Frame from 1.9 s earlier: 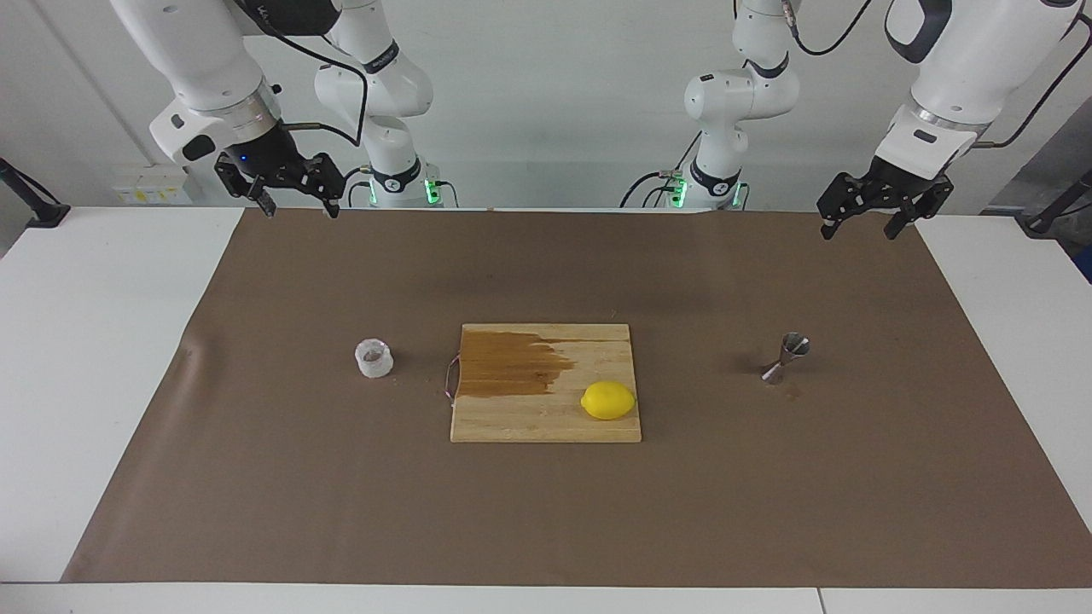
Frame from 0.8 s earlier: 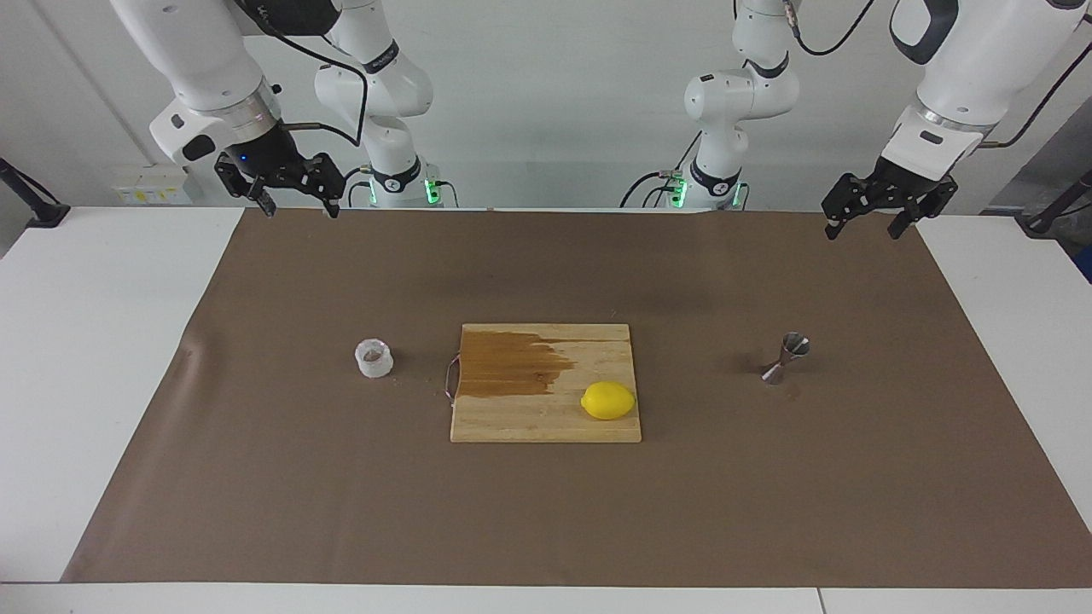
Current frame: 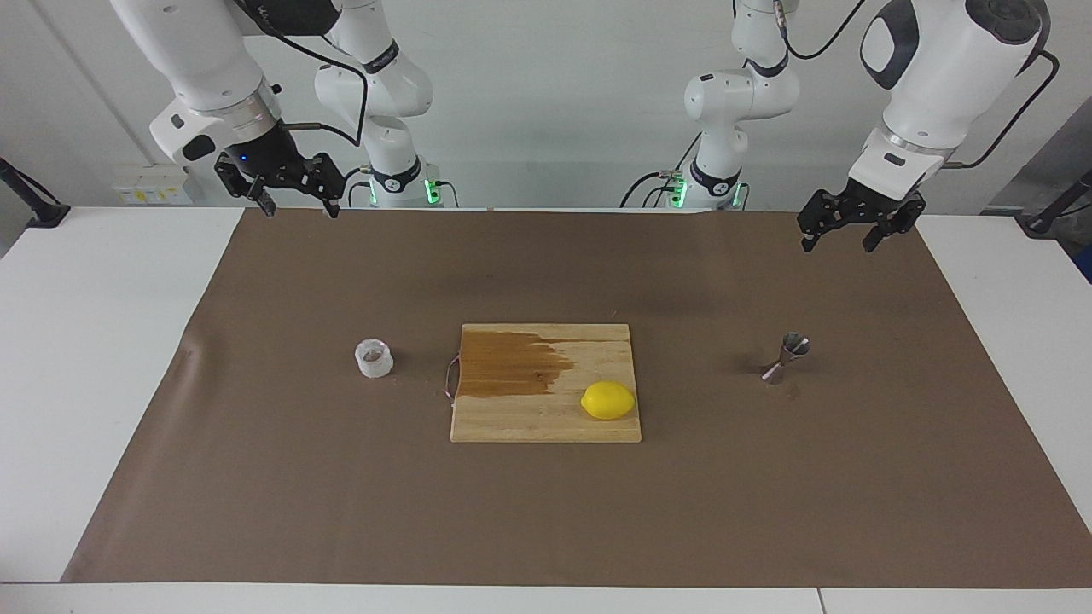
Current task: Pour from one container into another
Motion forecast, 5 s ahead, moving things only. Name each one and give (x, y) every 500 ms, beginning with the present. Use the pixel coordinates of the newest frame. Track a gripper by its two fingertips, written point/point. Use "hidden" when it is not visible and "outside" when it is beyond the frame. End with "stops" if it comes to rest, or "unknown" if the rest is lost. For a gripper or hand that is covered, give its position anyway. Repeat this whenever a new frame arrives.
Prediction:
robot's left gripper: (811, 247)/(867, 247) (808, 254)/(861, 252) (785, 273)/(814, 256) (782, 295)/(796, 267) (822, 331)/(812, 299) (821, 354)/(803, 317) (818, 360)/(797, 322) (817, 366)/(794, 325) (809, 368)/(787, 327) stops

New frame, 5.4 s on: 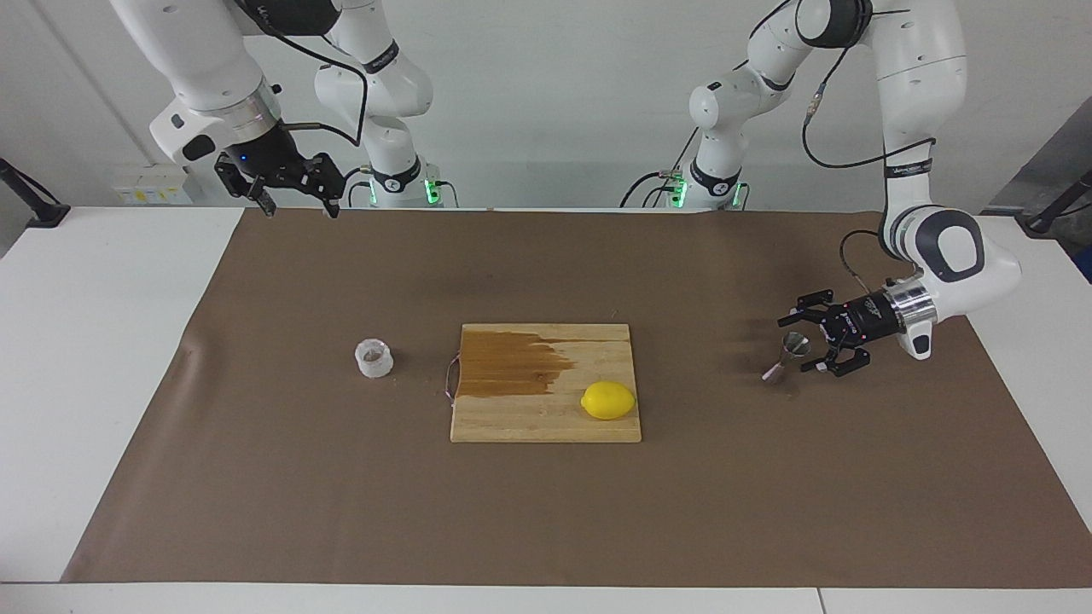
metal jigger: (785, 358) (785, 358) (785, 358) (785, 358) (785, 358) (783, 357) (779, 355) (747, 352) (684, 341) (622, 340) (568, 343)
robot's left gripper: (803, 369)/(782, 328) (802, 369)/(781, 327) (800, 368)/(781, 329) (797, 366)/(780, 332) (793, 363)/(780, 336) (791, 361)/(780, 339) (785, 360)/(775, 339) (754, 359)/(746, 337) (688, 347)/(682, 323) (616, 346)/(609, 322) (569, 351)/(558, 328)

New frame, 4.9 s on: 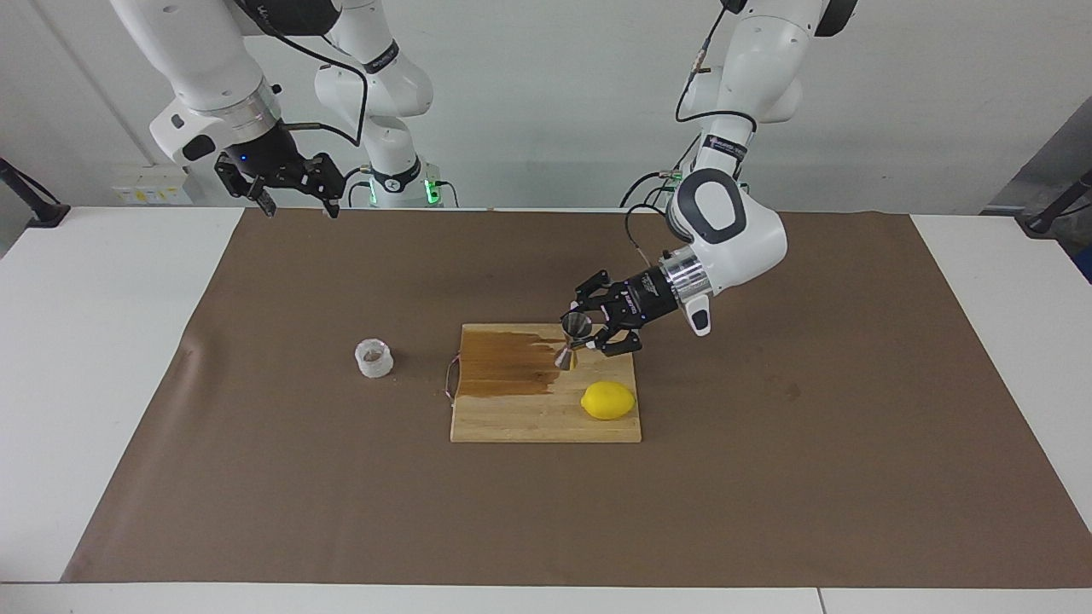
metal jigger: (572, 341) (551, 350) (532, 356) (523, 354) stops
robot's left gripper: (573, 349)/(563, 325) (555, 361)/(541, 339) (533, 367)/(518, 346) (524, 366)/(510, 345) (520, 364)/(507, 344) (516, 363)/(502, 338) (526, 367)/(501, 327) (526, 358)/(500, 317) (552, 346)/(531, 307) (581, 325)/(585, 291) (622, 307)/(645, 280)
robot's right gripper: (274, 211)/(333, 212) (274, 211)/(333, 212) (274, 211)/(333, 212) (274, 211)/(333, 212) (274, 211)/(333, 212) (274, 211)/(333, 212) (281, 208)/(340, 209) (262, 195)/(324, 187) (212, 247)/(265, 216) (261, 315)/(291, 274) (312, 362)/(334, 319)

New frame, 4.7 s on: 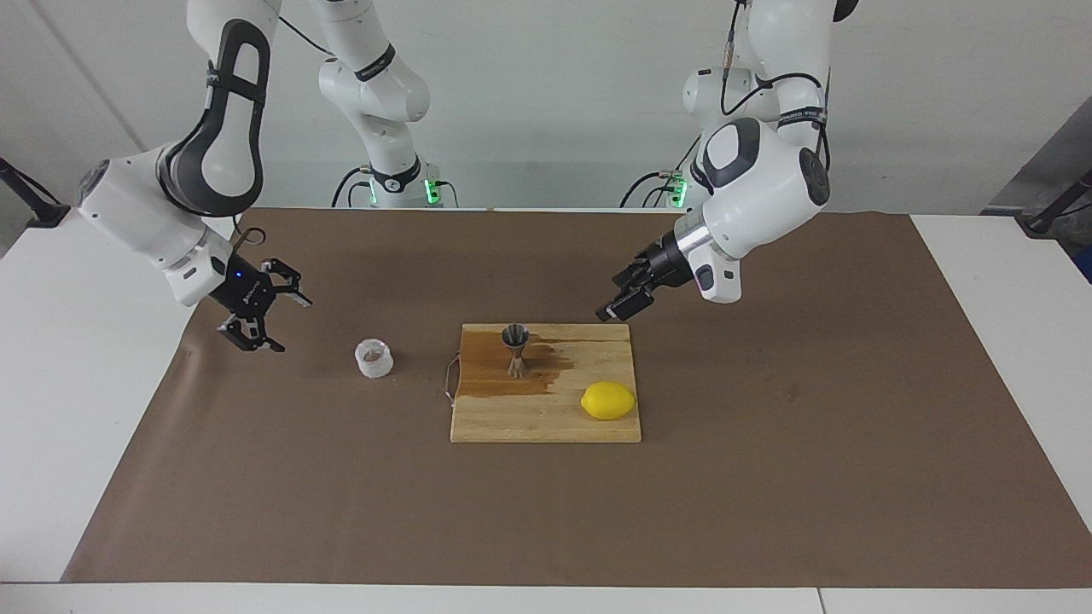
small translucent cup: (374, 358) (374, 358) (374, 358) (374, 358) (376, 358) (397, 351) (437, 332) (485, 324) (488, 319) (489, 311) (490, 309)
robot's left gripper: (599, 316)/(613, 285) (632, 291)/(662, 266) (691, 268)/(740, 257) (793, 260)/(848, 258) (823, 245)/(878, 244) (816, 241)/(871, 239) (812, 235)/(867, 231) (806, 233)/(862, 233) (811, 232)/(868, 232) (818, 232)/(873, 232) (826, 234)/(883, 234)
robot's right gripper: (280, 346)/(305, 304) (334, 367)/(353, 324) (362, 382)/(376, 341) (375, 381)/(385, 341) (382, 379)/(388, 355) (402, 371)/(410, 348) (439, 353)/(451, 330) (474, 345)/(488, 324) (472, 341)/(486, 322) (472, 329)/(487, 312) (469, 327)/(484, 310)

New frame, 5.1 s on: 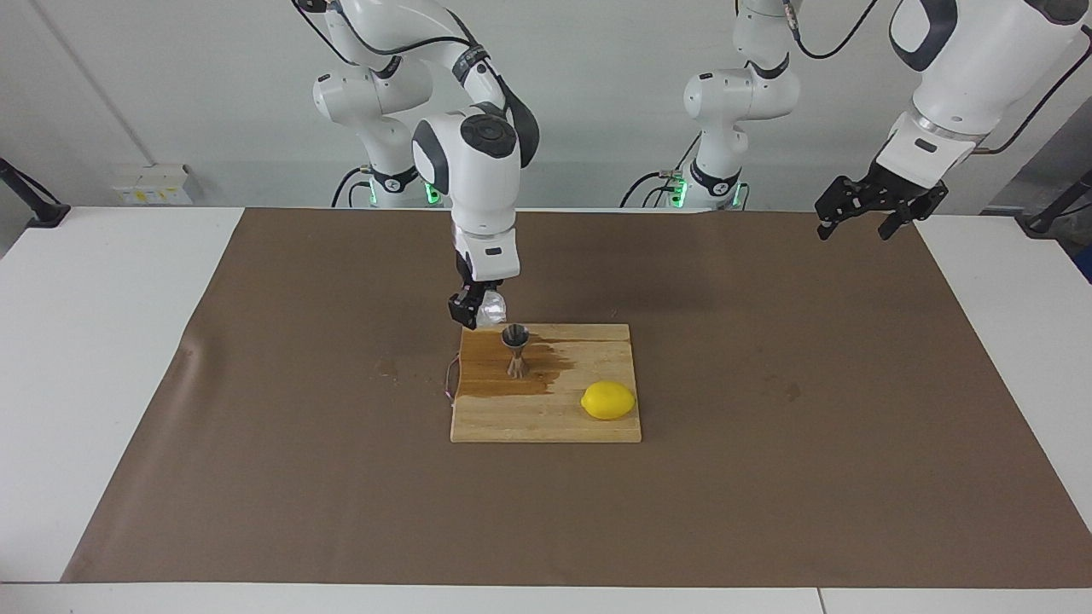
small translucent cup: (490, 309) (491, 310) (493, 313) (495, 316) (496, 319) (468, 328) (399, 341) (380, 348) (372, 355) stops
robot's right gripper: (470, 327)/(484, 310) (470, 328)/(485, 311) (473, 331)/(487, 313) (476, 335)/(490, 317) (478, 339)/(492, 321) (461, 351)/(471, 328) (400, 365)/(408, 342) (381, 369)/(387, 349) (377, 377)/(383, 353) (364, 376)/(380, 338) (339, 343)/(368, 305)

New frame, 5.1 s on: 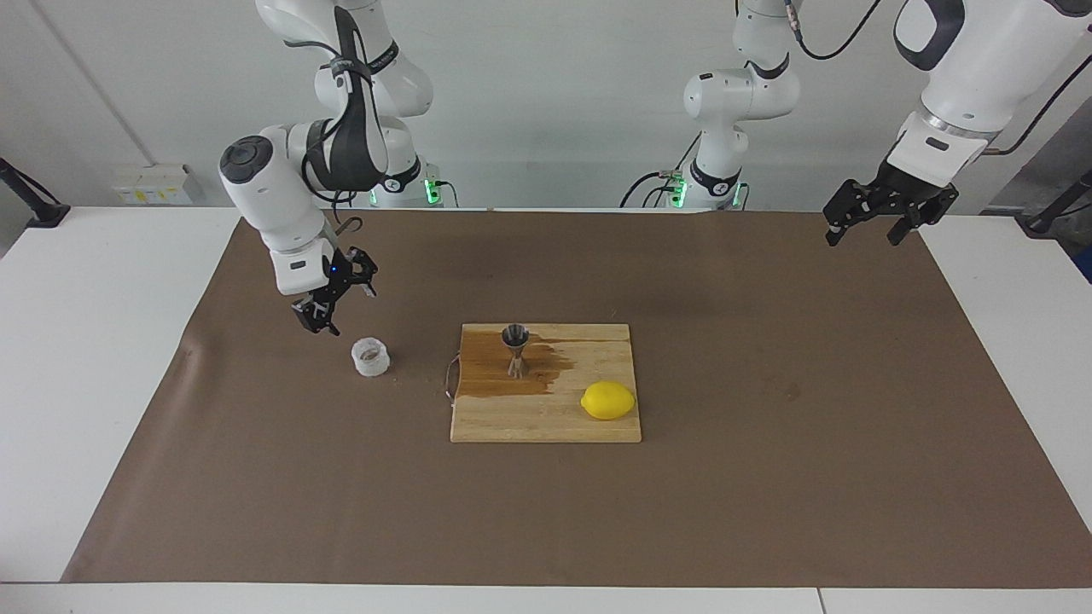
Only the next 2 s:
robot's right gripper: (336, 332)/(370, 297) (341, 286)/(391, 275) (284, 214)/(342, 222) (234, 201)/(290, 205) (236, 202)/(293, 205)

